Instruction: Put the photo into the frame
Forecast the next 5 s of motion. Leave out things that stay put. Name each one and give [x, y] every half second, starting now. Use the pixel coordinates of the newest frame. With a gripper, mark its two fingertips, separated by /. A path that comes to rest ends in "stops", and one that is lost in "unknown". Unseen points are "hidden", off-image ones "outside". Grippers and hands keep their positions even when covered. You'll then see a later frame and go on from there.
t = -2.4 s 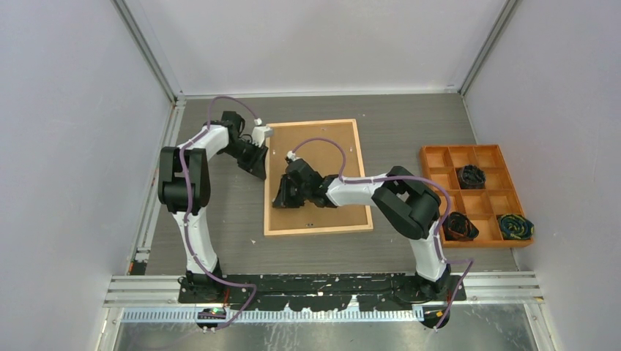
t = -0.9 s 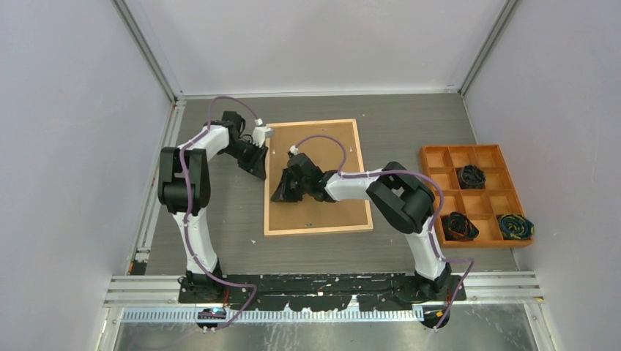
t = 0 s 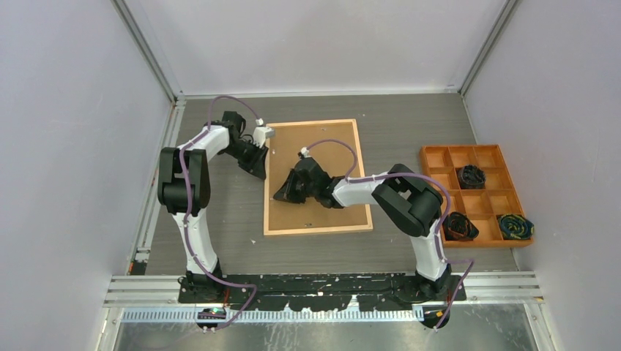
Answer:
robot's left gripper: [263, 175]/[266, 177] [263, 175]/[266, 177] [263, 175]/[266, 177] [262, 174]/[265, 176] [261, 155]/[265, 157] [266, 157]/[268, 157] [273, 156]/[275, 157] stops
robot's right gripper: [275, 197]/[275, 197] [275, 199]/[275, 199] [272, 199]/[272, 199] [273, 196]/[274, 196] [288, 138]/[293, 141] [288, 144]/[293, 147] [286, 147]/[290, 149] [280, 151]/[284, 153] stops

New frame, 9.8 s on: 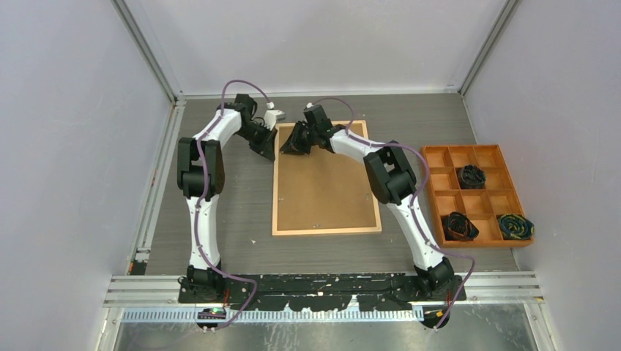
robot's left gripper: [275, 159]/[276, 160] [275, 159]/[276, 160] [275, 159]/[275, 160] [275, 159]/[276, 160] [275, 159]/[276, 160] [275, 159]/[276, 160] [273, 158]/[274, 159] [271, 157]/[272, 157] [267, 159]/[268, 160] [268, 174]/[269, 175] [275, 188]/[276, 189]
robot's right gripper: [282, 151]/[284, 152] [281, 151]/[283, 152] [281, 151]/[283, 152] [281, 154]/[283, 155] [280, 152]/[283, 154] [280, 152]/[282, 154] [278, 152]/[280, 153] [275, 150]/[277, 152] [275, 146]/[280, 153] [329, 124]/[343, 137] [358, 124]/[372, 140]

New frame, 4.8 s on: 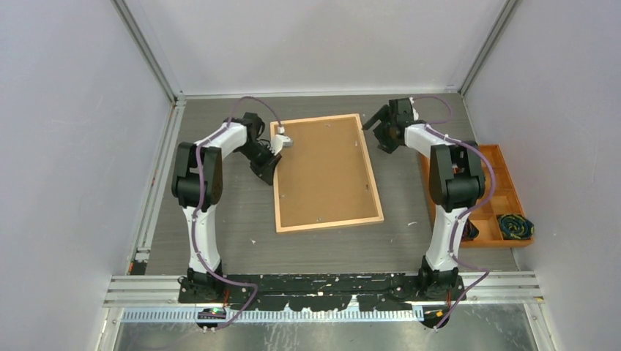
wooden picture frame with brown backing: [322, 171] [326, 172] [310, 187] [310, 187] [310, 187] [317, 190] stops
robot's left gripper: [272, 183]/[273, 183] [287, 208]/[287, 210] [293, 210]/[294, 224] [232, 151]/[237, 154] [243, 176]/[247, 177] [249, 196]/[251, 198] [249, 184]/[251, 185] [254, 181]/[257, 180] stops
robot's right gripper: [363, 130]/[377, 146] [328, 114]/[344, 128] [303, 129]/[323, 139] [350, 157]/[372, 172] [359, 182]/[379, 199] [364, 163]/[382, 181] [362, 148]/[379, 164] [282, 165]/[297, 174] [264, 172]/[273, 178] [261, 172]/[269, 179] [259, 171]/[267, 178]

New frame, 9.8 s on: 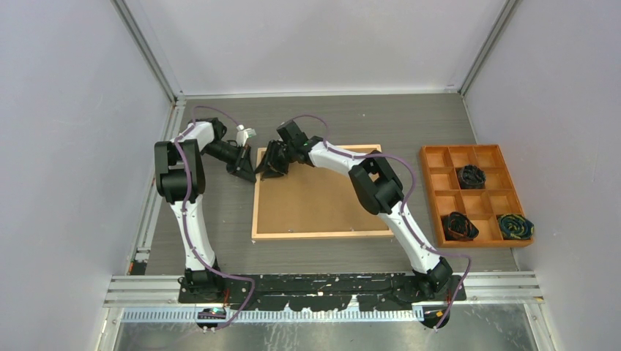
wooden picture frame with brown backing: [321, 191] [321, 191] [318, 188] [315, 184] [308, 184] [302, 188] [298, 192] [304, 191] [312, 189] [321, 187] [323, 186]
robot's left gripper: [256, 180]/[257, 180] [250, 181]/[251, 182] [253, 205]/[254, 206] [260, 218]/[261, 219] [287, 230]/[288, 239] [261, 197]/[264, 207] [217, 198]/[219, 199] [237, 195]/[238, 195] [267, 187]/[268, 188] [261, 187]/[262, 187] [268, 192]/[271, 193]
robot's right gripper: [255, 174]/[261, 178] [290, 140]/[306, 154] [381, 151]/[398, 171] [356, 133]/[372, 150] [306, 122]/[326, 133] [353, 117]/[375, 131] [353, 182]/[373, 199] [338, 174]/[352, 195] [360, 155]/[374, 177] [324, 159]/[343, 173] [277, 188]/[292, 194]

